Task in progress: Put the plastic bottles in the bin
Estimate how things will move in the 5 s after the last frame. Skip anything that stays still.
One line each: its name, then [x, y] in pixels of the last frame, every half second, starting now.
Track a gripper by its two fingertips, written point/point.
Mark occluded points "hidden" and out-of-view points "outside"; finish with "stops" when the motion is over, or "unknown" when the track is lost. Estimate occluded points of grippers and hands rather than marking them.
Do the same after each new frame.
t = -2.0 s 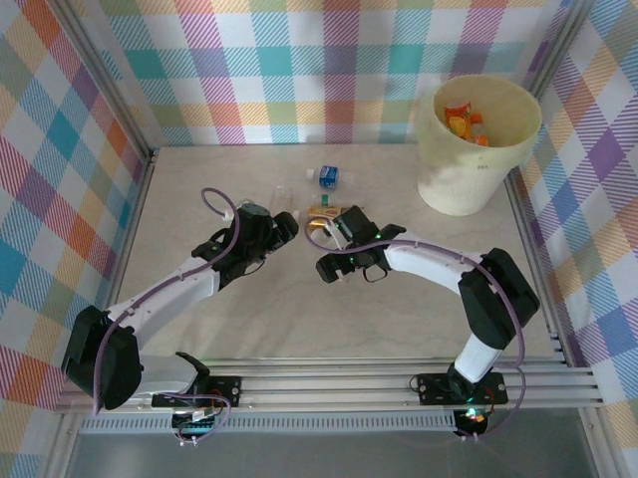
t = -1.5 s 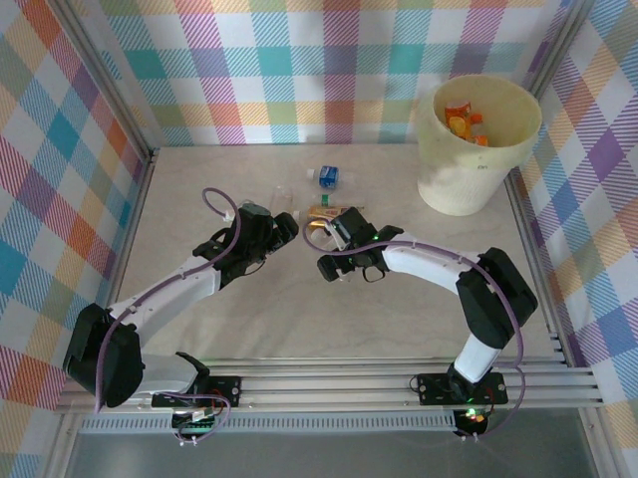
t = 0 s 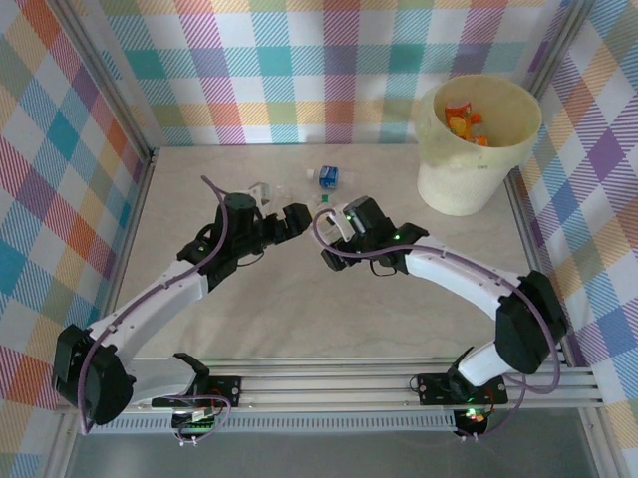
clear square bottle with white label: [334, 233] [381, 175] [428, 117] [484, 92] [498, 102] hidden hidden hidden [494, 133] stops
robot's left gripper: [280, 224]/[307, 213] [313, 210]/[335, 213] [326, 212]/[350, 219] [327, 210]/[353, 219] [323, 211]/[351, 220] [321, 211]/[349, 219] [299, 210]/[333, 212] [265, 224]/[300, 216] [251, 220]/[284, 211] [261, 226]/[289, 222] [268, 235]/[284, 234]
robot's right gripper: [329, 253]/[352, 236] [358, 204]/[386, 193] [415, 138]/[447, 138] [467, 110]/[496, 119] [482, 101]/[515, 116] [482, 104]/[517, 117] [471, 102]/[507, 113] [422, 117]/[459, 120] [364, 164]/[397, 160] [367, 182]/[399, 178] [370, 180]/[403, 176]

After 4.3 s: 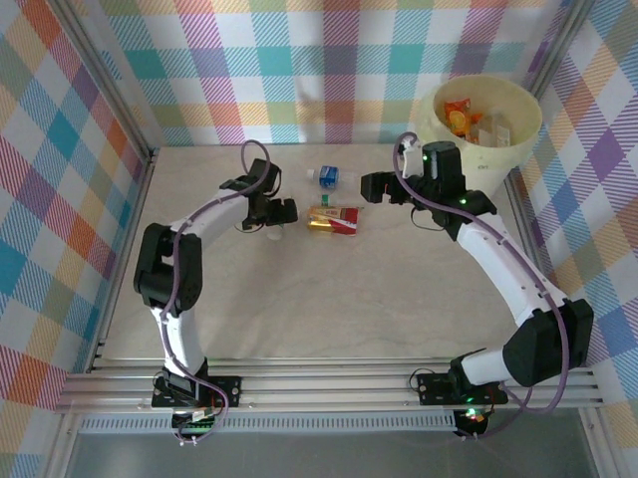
clear bottle with green neck band: [278, 211] [278, 211] [275, 213] [290, 210] [315, 202] [341, 195] [368, 181] [395, 167] [430, 148] [474, 121] [495, 110]
robot's left gripper: [258, 222]/[289, 217] [267, 235]/[288, 233] [269, 238]/[281, 237] [287, 227]/[299, 227] [312, 216]/[326, 220] [328, 218]/[341, 225] [328, 217]/[342, 224] [305, 206]/[342, 218] [280, 208]/[318, 210] [276, 216]/[313, 213] [272, 220]/[308, 216]
robot's right gripper: [365, 181]/[396, 178] [370, 180]/[403, 176] [366, 184]/[397, 181] [355, 184]/[382, 182] [341, 179]/[363, 180] [333, 176]/[349, 179] [336, 176]/[345, 177] [356, 166]/[368, 168] [439, 112]/[458, 116] [505, 85]/[526, 95] [508, 78]/[526, 90]

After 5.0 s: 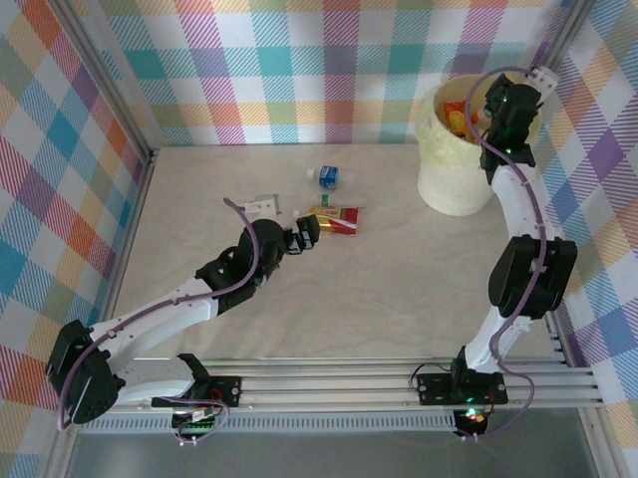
clear bottle with green neck band: [495, 110] hidden [476, 116] [472, 116] hidden hidden [471, 116] stops
robot's left gripper: [272, 220]/[308, 216] [270, 220]/[306, 215] [267, 223]/[303, 217] [266, 228]/[301, 221] [263, 232]/[296, 220] [245, 243]/[276, 223] [237, 250]/[267, 229] [234, 252]/[265, 231] [238, 255]/[268, 235] stops
robot's right gripper: [509, 78]/[527, 91] [506, 84]/[520, 98] [485, 73]/[506, 91] [486, 84]/[517, 105] [449, 101]/[482, 112] [362, 154]/[389, 135] [329, 202]/[346, 180] [328, 230]/[337, 202] [330, 247]/[334, 219] [326, 248]/[330, 219] [323, 244]/[328, 223]

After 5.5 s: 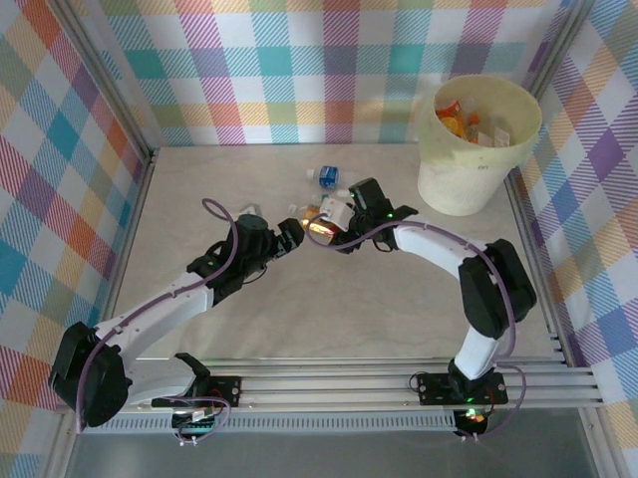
bottle with red and gold label: [322, 224] [353, 195] [404, 149] [450, 108] [474, 118] [498, 127] [501, 128] hidden [502, 128] stops
robot's left gripper: [267, 243]/[296, 227] [306, 222]/[331, 214] [308, 222]/[333, 215] [301, 220]/[327, 213] [297, 224]/[323, 216] [294, 222]/[320, 215] [295, 224]/[322, 216] [296, 228]/[323, 220] [286, 236]/[314, 223] [279, 241]/[308, 225] [275, 244]/[304, 227]
robot's right gripper: [332, 240]/[340, 220] [355, 213]/[371, 200] [395, 169]/[414, 165] [441, 121]/[460, 124] [472, 108]/[494, 114] [491, 103]/[531, 113] [484, 109]/[524, 118] [422, 125]/[458, 125] [370, 165]/[399, 157] [358, 189]/[383, 176] [350, 204]/[369, 182]

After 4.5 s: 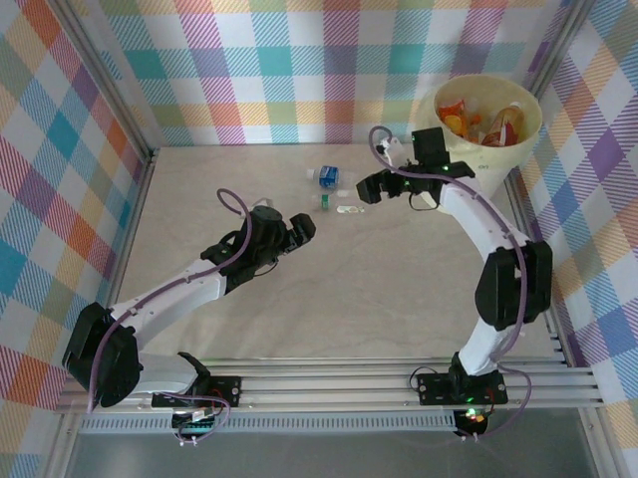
clear bottle with green band and floral label: [341, 202] [341, 202] [341, 202] [339, 200] [339, 199] [338, 201] [338, 202] [343, 199] [350, 196] [378, 169] [443, 106]
robot's left gripper: [279, 241]/[308, 225] [275, 244]/[304, 227] [273, 245]/[303, 229] [273, 247]/[303, 231] [274, 248]/[303, 231] [275, 250]/[304, 233] [275, 249]/[304, 233] [282, 240]/[311, 225] [314, 223]/[339, 215] [320, 219]/[345, 214] [315, 218]/[341, 212]
robot's right gripper: [358, 189]/[383, 175] [350, 203]/[369, 182] [346, 219]/[354, 191] [345, 225]/[350, 195] [346, 231]/[353, 201] [339, 228]/[351, 204] [337, 229]/[347, 215] [342, 231]/[354, 216] [347, 224]/[361, 212] [368, 194]/[385, 184] [424, 132]/[444, 130]

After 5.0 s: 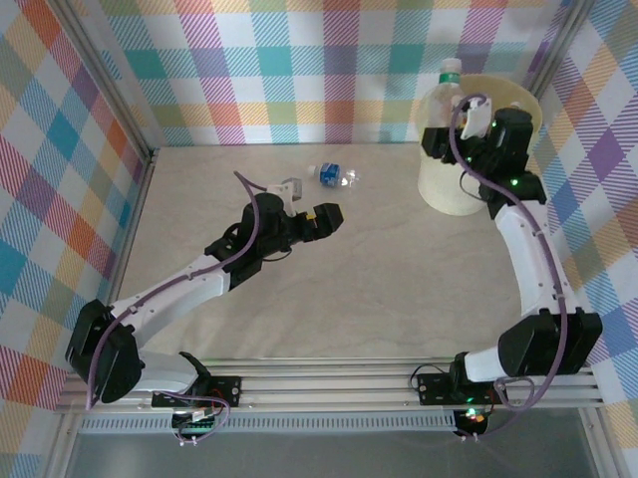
clear bottle with green band and floral label: [443, 106] [457, 112] [471, 118] [480, 121] stops
small bottle with blue label: [334, 175] [334, 175] [334, 175] [334, 175] [334, 175] [334, 176] [333, 177] [331, 183] [328, 189] [324, 202] [321, 210]
robot's left gripper: [315, 218]/[341, 212] [306, 220]/[334, 214] [304, 221]/[332, 215] [303, 221]/[331, 215] [294, 227]/[325, 218] [298, 184]/[331, 179] [311, 160]/[339, 159] [328, 157]/[353, 163] [324, 185]/[343, 197] [326, 196]/[340, 205] [319, 206]/[335, 211]
robot's right gripper: [425, 131]/[445, 129] [459, 117]/[479, 121] [465, 111]/[497, 119] [464, 109]/[500, 119] [424, 122]/[459, 125] [364, 171]/[394, 166] [370, 174]/[400, 171] [370, 181]/[401, 178] [371, 183]/[403, 181] [373, 183]/[404, 182] [371, 181]/[398, 186]

